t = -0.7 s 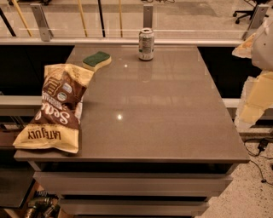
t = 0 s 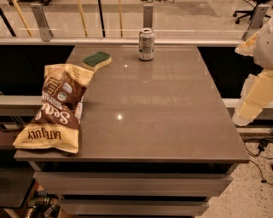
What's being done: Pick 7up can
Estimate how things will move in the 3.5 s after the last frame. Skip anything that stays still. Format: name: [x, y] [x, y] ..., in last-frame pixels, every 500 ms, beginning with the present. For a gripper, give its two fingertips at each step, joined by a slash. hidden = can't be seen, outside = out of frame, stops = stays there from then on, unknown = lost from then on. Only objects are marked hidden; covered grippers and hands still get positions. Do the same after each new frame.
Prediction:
robot gripper with yellow fingers: [238, 122]/[237, 51] [231, 106]/[234, 47] [224, 91]/[231, 44] [216, 86]/[218, 50] [212, 81]/[226, 52] [196, 75]/[220, 51] [189, 73]/[213, 51] [189, 73]/[213, 50]

